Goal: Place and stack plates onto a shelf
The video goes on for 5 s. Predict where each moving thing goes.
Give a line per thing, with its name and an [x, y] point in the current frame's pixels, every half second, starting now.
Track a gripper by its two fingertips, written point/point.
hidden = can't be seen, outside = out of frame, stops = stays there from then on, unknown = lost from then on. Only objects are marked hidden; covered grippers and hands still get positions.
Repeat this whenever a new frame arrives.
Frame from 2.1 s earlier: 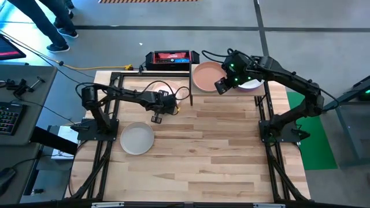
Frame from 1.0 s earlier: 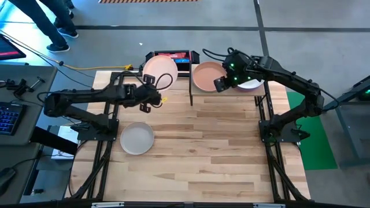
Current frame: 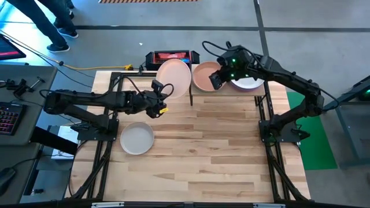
light pink plate: [173, 79] [174, 79] [174, 79] [175, 80] [174, 85] [175, 90] [176, 91] [176, 90] [175, 90] [175, 90] [178, 86]
robot's left gripper: [167, 95]/[167, 95] [167, 95]/[167, 95] [167, 96]/[167, 96] [167, 96]/[167, 96] [163, 99]/[163, 99] [164, 102]/[164, 102] [165, 103]/[165, 103] [165, 102]/[165, 102] [166, 102]/[166, 102] [166, 102]/[166, 102] [167, 102]/[166, 105]
robot's right gripper: [210, 77]/[211, 75] [207, 84]/[209, 82] [203, 89]/[205, 88] [204, 91]/[205, 90] [199, 85]/[200, 84] [196, 81]/[198, 81] [195, 83]/[197, 82] [193, 87]/[195, 86] [191, 89]/[192, 88] [191, 88]/[191, 88] [192, 86]/[192, 86]

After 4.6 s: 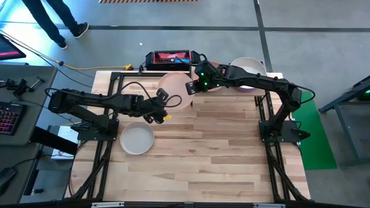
light pink plate: [175, 91] [179, 85] [189, 77] [204, 69] [211, 69] [210, 72] [209, 73] stops
robot's left gripper: [166, 103]/[166, 103] [166, 100]/[165, 103] [166, 88]/[166, 93] [158, 85]/[159, 90] [156, 85]/[158, 90] [155, 83]/[157, 87] [154, 83]/[157, 87] [154, 82]/[156, 87] [152, 87]/[154, 91] [145, 106]/[146, 110] [142, 115]/[142, 119]
robot's right gripper: [191, 88]/[191, 88] [193, 85]/[193, 85] [205, 74]/[205, 74] [220, 69]/[220, 69] [227, 67]/[227, 67] [225, 70]/[225, 70] [225, 70]/[225, 70] [224, 69]/[227, 69] [222, 71]/[225, 71] [219, 79]/[221, 78] [214, 89]/[215, 87]

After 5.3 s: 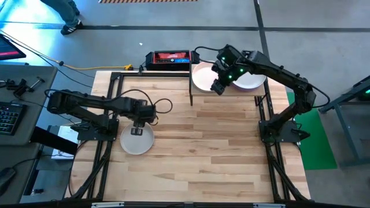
grey plate: [137, 138] [137, 138] [138, 139] [140, 141] [152, 138] [165, 122] [168, 115] [171, 108] [175, 102] [178, 99] [181, 96]
robot's left gripper: [144, 117]/[143, 122] [149, 123]/[147, 127] [148, 125]/[147, 129] [149, 126]/[148, 126] [155, 121]/[155, 121] [163, 106]/[163, 106] [169, 91]/[169, 91] [168, 87]/[168, 87] [168, 86]/[168, 86] [171, 80]/[171, 80] [174, 78]/[174, 78]
robot's right gripper: [211, 89]/[213, 87] [211, 88]/[212, 86] [210, 88]/[212, 86] [210, 88]/[212, 86] [211, 89]/[213, 87] [211, 91]/[213, 86] [210, 92]/[214, 88] [206, 93]/[209, 88] [199, 91]/[203, 86] [195, 92]/[198, 86] [194, 91]/[197, 85]

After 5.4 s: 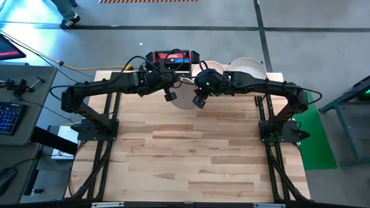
grey plate: [184, 94] [183, 95] [184, 96] [188, 94] [198, 83] [208, 74] [211, 73] [210, 74] [208, 75] stops
robot's left gripper: [174, 77]/[174, 77] [175, 77]/[176, 77] [178, 78]/[178, 81] [178, 71]/[180, 76] [171, 72]/[172, 77] [169, 73]/[170, 78] stops
robot's right gripper: [194, 90]/[197, 87] [197, 87]/[197, 87] [198, 90]/[198, 90] [201, 90]/[201, 90] [215, 78]/[215, 78] [224, 67]/[224, 67] [225, 71]/[225, 71] [224, 71]/[224, 71] [223, 72]/[223, 72] stops

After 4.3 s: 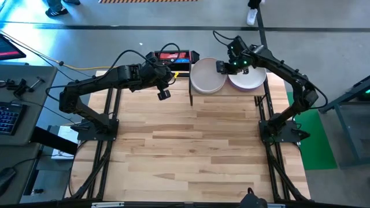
robot's left gripper: [168, 74]/[170, 79] [168, 74]/[170, 79] [165, 73]/[167, 78] [161, 72]/[163, 77] [144, 73]/[147, 78] [136, 84]/[138, 88] [135, 90]/[137, 93] [144, 99]/[145, 103] [147, 104]/[148, 108] stops
robot's right gripper: [222, 73]/[222, 73] [221, 73]/[224, 73] [219, 75]/[223, 75] [222, 76]/[227, 76] [227, 76]/[231, 76] [230, 76]/[233, 72] [234, 82]/[236, 76] [234, 98]/[235, 93] [228, 107]/[228, 103] [226, 109]/[227, 105] [226, 112]/[227, 108]

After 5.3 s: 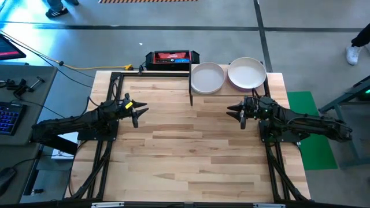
robot's right gripper: [226, 112]/[227, 108] [226, 112]/[227, 109] [231, 111]/[232, 107] [235, 109]/[236, 105] [235, 117]/[235, 112] [236, 121]/[235, 116] stops

